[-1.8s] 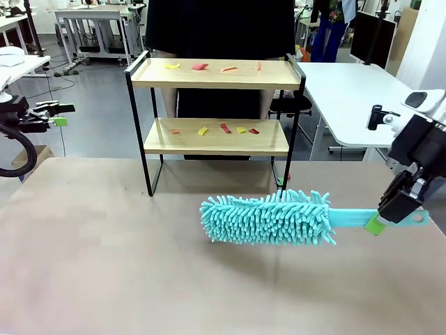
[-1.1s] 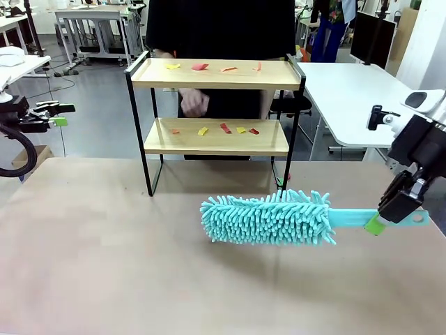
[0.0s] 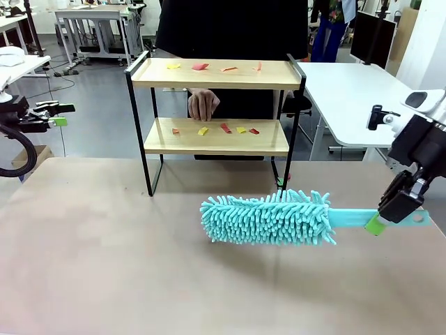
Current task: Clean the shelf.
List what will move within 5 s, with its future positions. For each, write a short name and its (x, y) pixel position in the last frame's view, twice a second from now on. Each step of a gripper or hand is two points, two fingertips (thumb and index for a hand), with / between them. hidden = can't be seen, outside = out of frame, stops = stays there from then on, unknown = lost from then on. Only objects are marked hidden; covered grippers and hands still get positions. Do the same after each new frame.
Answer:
turquoise microfiber duster: (297, 218) (285, 212) (273, 206) (226, 168) (206, 152) (203, 150) (187, 145) (182, 128) (179, 121) (169, 120) (158, 124)
robot's right gripper: (370, 228)/(369, 231) (370, 228)/(369, 231) (356, 224)/(356, 226) (284, 196)/(281, 197) (243, 182)/(238, 182) (245, 185)/(239, 185) (211, 175)/(205, 175) (196, 156)/(190, 156) (182, 140)/(176, 140) (164, 141)/(158, 141) (146, 146)/(140, 146)

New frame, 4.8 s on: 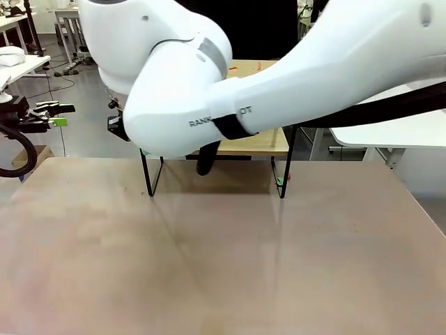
turquoise microfiber duster: (160, 121) (159, 126) (159, 128) (162, 128) (202, 129) (242, 130) (281, 131) (284, 131) (279, 122) (240, 124) (227, 139)
yellow paper scrap: hidden hidden hidden hidden hidden hidden (302, 167) (316, 195) stops
robot's right gripper: (150, 144)/(144, 144) (148, 149)/(143, 149) (148, 151)/(143, 151) (154, 153)/(149, 153) (193, 159)/(188, 158) (244, 160)/(239, 160) (292, 165)/(286, 164) (293, 163)/(287, 163) (282, 152)/(276, 152) (260, 151)/(254, 151) (268, 165)/(264, 165)

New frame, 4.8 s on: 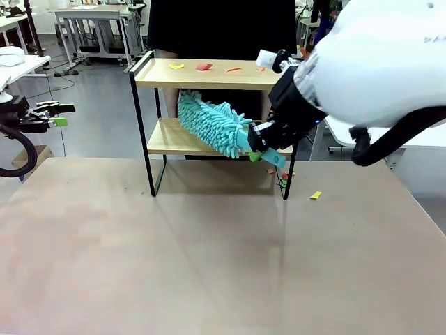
turquoise microfiber duster: (223, 129) (232, 155) (266, 180) (317, 206) (367, 232) (367, 232) (367, 232) (367, 232) (367, 232) (367, 232) (360, 230)
hand on the right: outside outside outside outside outside outside (246, 118)/(252, 123) (237, 45)/(241, 52) (238, 54)/(240, 62) stops
robot's right gripper: (258, 159)/(253, 160) (289, 174)/(287, 175) (360, 212)/(360, 215) outside outside stops

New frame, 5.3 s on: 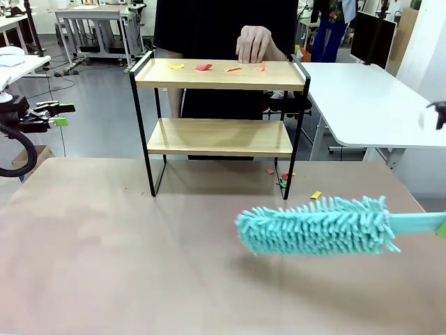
turquoise microfiber duster: (350, 225) (298, 163) (239, 73) (197, 13) (187, 7) (180, 8) (163, 24) (145, 38) (142, 48) (147, 56) (151, 58)
hand on the right: (237, 54)/(240, 62) (242, 33)/(243, 42) outside outside outside outside outside outside outside outside outside
robot's right gripper: (440, 232)/(441, 236) (399, 179)/(401, 182) (326, 86)/(322, 86) (207, 16)/(198, 13) (194, 20)/(186, 17) (192, 18)/(184, 15) (160, 42)/(153, 39) (135, 54)/(128, 51) (126, 65)/(119, 63) (132, 76)/(126, 73) (135, 79)/(128, 76)

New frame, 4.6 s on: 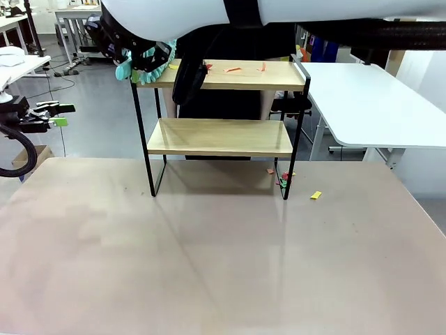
turquoise microfiber duster: (148, 57) (151, 58) (177, 57) (215, 61) (266, 64) (300, 65) (303, 60) (309, 55) (313, 47) (311, 46) (318, 31)
yellow paper scrap: (176, 66) (176, 66) hidden hidden hidden hidden hidden (301, 146) (294, 178) (293, 186) (293, 186)
red paper scrap: (203, 67) (203, 67) hidden (236, 69) (287, 71) hidden (291, 198) stops
orange paper strip: (232, 69) (232, 69) (232, 69) (238, 70) (287, 73) hidden (270, 183) stops
orange paper scrap: (263, 67) (263, 67) (263, 67) hidden (294, 68) hidden hidden (296, 170) hidden hidden hidden
robot's right gripper: (133, 77)/(126, 74) (137, 78)/(131, 75) (171, 75)/(164, 73) (212, 83)/(206, 81) (261, 89)/(255, 87) (310, 100)/(303, 99) (319, 90)/(312, 89) (329, 74)/(321, 73) (337, 58)/(329, 57) (332, 58)/(324, 57) (337, 31)/(328, 29)

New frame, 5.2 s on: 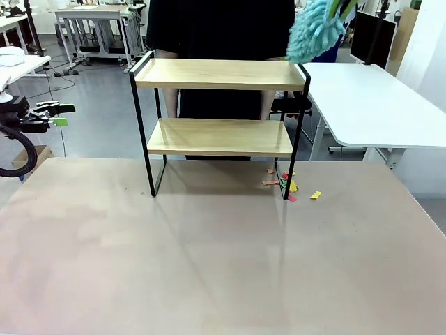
turquoise microfiber duster: (323, 21) (279, 13) (244, 17) (237, 82) (257, 169) (280, 215) (289, 219) (287, 213) (285, 208) (274, 184) (251, 159)
robot's left gripper: (68, 122)/(75, 108) (68, 122)/(75, 108) (68, 122)/(75, 108) (68, 122)/(75, 108) (68, 122)/(75, 108) (68, 122)/(75, 108) (68, 122)/(75, 108) (68, 122)/(75, 108) (61, 118)/(70, 103) (33, 112)/(52, 96) (46, 149)/(62, 133)
robot's right gripper: (342, 12)/(333, 10) (319, 2)/outside (303, 15)/(296, 12) (312, 86)/(307, 87) (348, 176)/(346, 180) (373, 221)/(373, 226) (377, 223)/(377, 228) (377, 223)/(377, 229) (376, 220)/(375, 225) (359, 183)/(359, 187) (337, 162)/(338, 166)

